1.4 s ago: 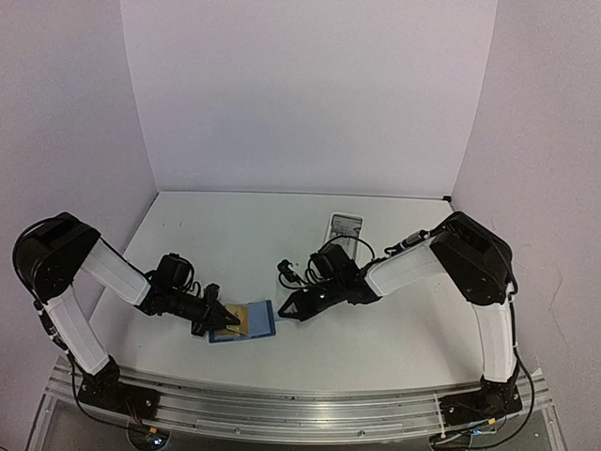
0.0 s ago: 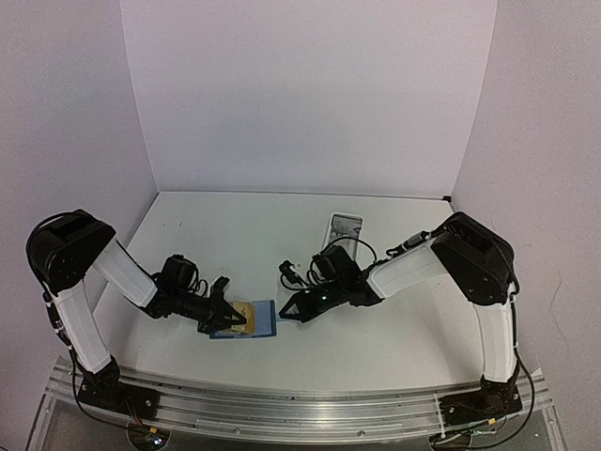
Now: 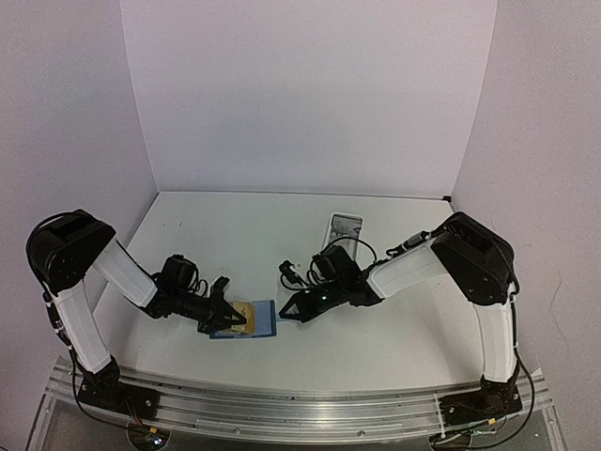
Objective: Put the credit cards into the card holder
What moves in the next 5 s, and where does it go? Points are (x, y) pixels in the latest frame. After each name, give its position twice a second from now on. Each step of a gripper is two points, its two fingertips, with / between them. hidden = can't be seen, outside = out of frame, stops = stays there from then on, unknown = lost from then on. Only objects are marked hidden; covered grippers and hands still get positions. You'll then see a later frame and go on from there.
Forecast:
blue card holder: (243, 319) (244, 318) (244, 316) (245, 314) (247, 314) (249, 315) (252, 315) stops
gold credit card: (242, 318) (243, 316) (243, 314) (244, 311) (246, 311) (249, 312) (252, 312) (254, 312) (251, 310) stops
gold credit card: (229, 319) (230, 317) (231, 315) (232, 313) (233, 312) (235, 312) (238, 311) stops
robot's left gripper: (245, 322)/(245, 322) (242, 324)/(242, 324) (244, 317)/(244, 317) (247, 315)/(247, 315) (247, 315)/(247, 315) (250, 316)/(250, 316) (258, 316)/(258, 316) (263, 313)/(269, 308) (253, 310)/(271, 301) (249, 310)/(274, 303) (257, 314)/(278, 308)

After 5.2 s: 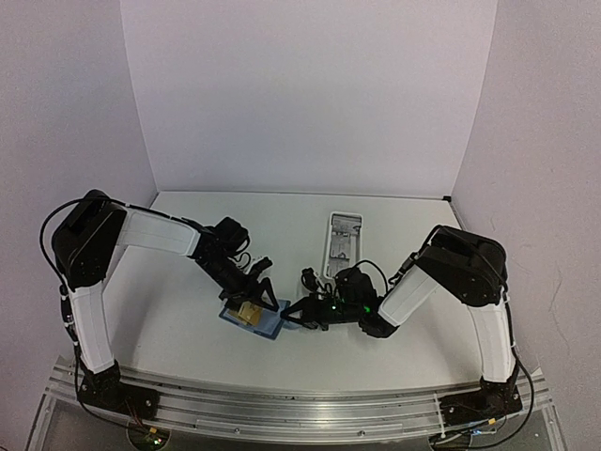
gold credit card: (250, 310) (250, 311) (251, 312) (253, 312) (253, 312) (254, 310) (253, 310) (250, 316) (253, 317) (258, 318) (267, 319)
robot's left gripper: (255, 313)/(276, 309) (240, 307)/(249, 305) (235, 305)/(247, 301) (243, 311)/(250, 307) (243, 312)/(247, 309) (244, 307)/(249, 304) (249, 306)/(249, 305) (245, 314)/(245, 314) (249, 315)/(249, 315) (253, 314)/(253, 314) (261, 315)/(262, 315)

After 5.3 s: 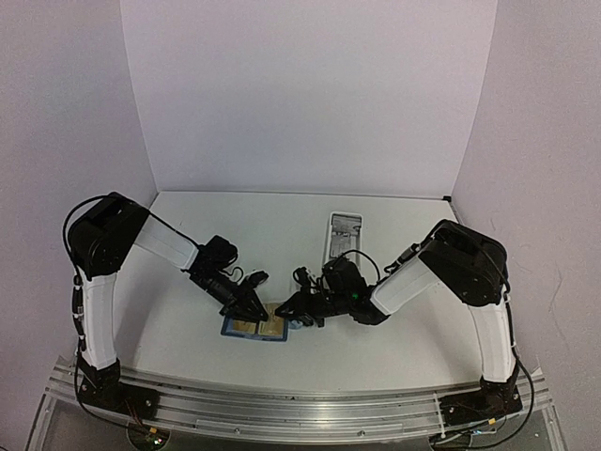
blue card holder: (255, 322) (257, 322) (257, 322) (257, 321) (256, 321) (256, 321) (250, 325) (244, 325) (242, 318) (243, 283) (241, 247)
gold credit card: (272, 319) (276, 321) (275, 323) (274, 322) (273, 321) (273, 321) (267, 324) (260, 323) (257, 315) (258, 280) (259, 246)
gold credit card: (244, 319) (247, 319) (248, 319) (245, 319) (245, 319) (245, 319) (238, 322) (233, 323) (231, 318) (228, 282) (224, 245)
robot's left gripper: (265, 321)/(268, 319) (263, 319)/(271, 315) (243, 281)/(255, 275) (204, 308)/(226, 303) (204, 305)/(222, 301) (213, 313)/(233, 304) (216, 313)/(234, 303) (218, 312)/(234, 304) (220, 315)/(235, 307) (230, 285)/(229, 278) (233, 247)/(220, 250)
robot's right gripper: (276, 313)/(279, 314) (278, 313)/(279, 314) (280, 315)/(280, 316) (273, 305)/(282, 309) (286, 291)/(302, 294) (267, 298)/(286, 300) (269, 312)/(286, 312) (269, 316)/(272, 317) (263, 300)/(263, 300) (267, 263)/(267, 263) (270, 223)/(270, 223)

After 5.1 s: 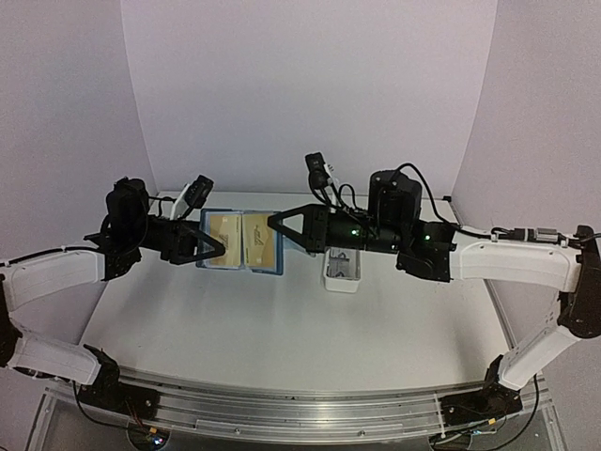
blue card holder: (240, 241) (239, 231) (239, 209) (240, 207) (241, 205) (246, 214) (252, 225) (256, 262) (260, 307) (255, 307) (250, 305)
gold credit card: (259, 241) (260, 229) (262, 208) (249, 209) (235, 210) (242, 217) (248, 225) (251, 259) (253, 299) (252, 299) (250, 296)
gold credit card: (224, 240) (222, 230) (222, 210) (221, 210) (221, 209) (228, 217) (235, 227) (239, 260) (242, 300) stops
robot's left gripper: (235, 247)/(223, 250) (233, 236)/(232, 237) (232, 216)/(232, 217) (230, 214)/(230, 214) (235, 212)/(235, 212) (236, 214)/(236, 214) (246, 225)/(246, 226) (255, 275)/(255, 275) (258, 311)/(258, 310) (250, 306)/(259, 298) (230, 303)/(245, 294)
robot's right gripper: (269, 221)/(269, 221) (274, 213)/(281, 211) (320, 179)/(332, 181) (275, 217)/(278, 210) (310, 176)/(311, 169) (243, 208)/(247, 206) (250, 216)/(255, 215) (256, 271)/(259, 270) (264, 299)/(266, 299) (260, 306)/(262, 306) (250, 299)/(252, 299)

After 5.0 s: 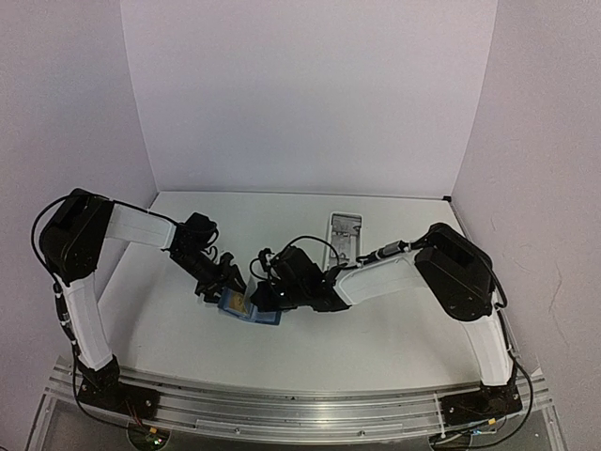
gold card with black stripe: hidden hidden hidden hidden hidden hidden hidden hidden (342, 272) (341, 270) (338, 242)
robot's left gripper: (233, 303)/(248, 294) (207, 294)/(223, 285) (211, 269)/(225, 263) (223, 259)/(233, 257) (229, 256)/(234, 259) (231, 262)/(237, 263) (231, 262)/(237, 262) (231, 261)/(237, 261) (230, 261)/(238, 261) (230, 261)/(238, 261) (237, 245)/(238, 253)
robot's right gripper: (252, 300)/(253, 300) (244, 300)/(245, 300) (238, 259)/(244, 259) (302, 229)/(327, 211) (347, 274)/(352, 256) (345, 279)/(348, 266) (343, 278)/(345, 266) (341, 281)/(342, 273) (344, 275)/(345, 268) (342, 276)/(343, 273) (342, 248)/(342, 248)

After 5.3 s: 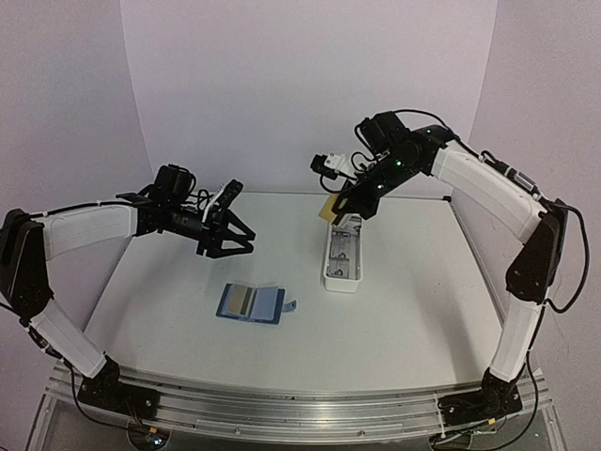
gold card with black stripe: (334, 210) (290, 237) (285, 234) (281, 224) (276, 213) (271, 202) (268, 200) (266, 199) (267, 202) (268, 207) (264, 221)
white credit card: (337, 211) (294, 239) (289, 236) (285, 226) (281, 215) (277, 204) (274, 202) (272, 201) (272, 203) (275, 207) (287, 200)
robot's left gripper: (254, 236)/(252, 248) (278, 235)/(274, 253) (278, 240)/(278, 240) (268, 219)/(268, 219) (264, 208)/(264, 208) (264, 208)/(264, 208) (260, 208)/(259, 208) (257, 206)/(256, 206) (261, 208)/(261, 208) (261, 215)/(261, 215) (255, 216)/(255, 216)
robot's right gripper: (334, 212)/(334, 212) (289, 239)/(289, 239) (283, 238)/(283, 237) (294, 242)/(300, 232) (294, 206)/(297, 202) (288, 206)/(289, 204) (285, 205)/(285, 205) (283, 205)/(283, 204) (284, 203)/(284, 203) (288, 212)/(288, 212) (308, 197)/(308, 197)

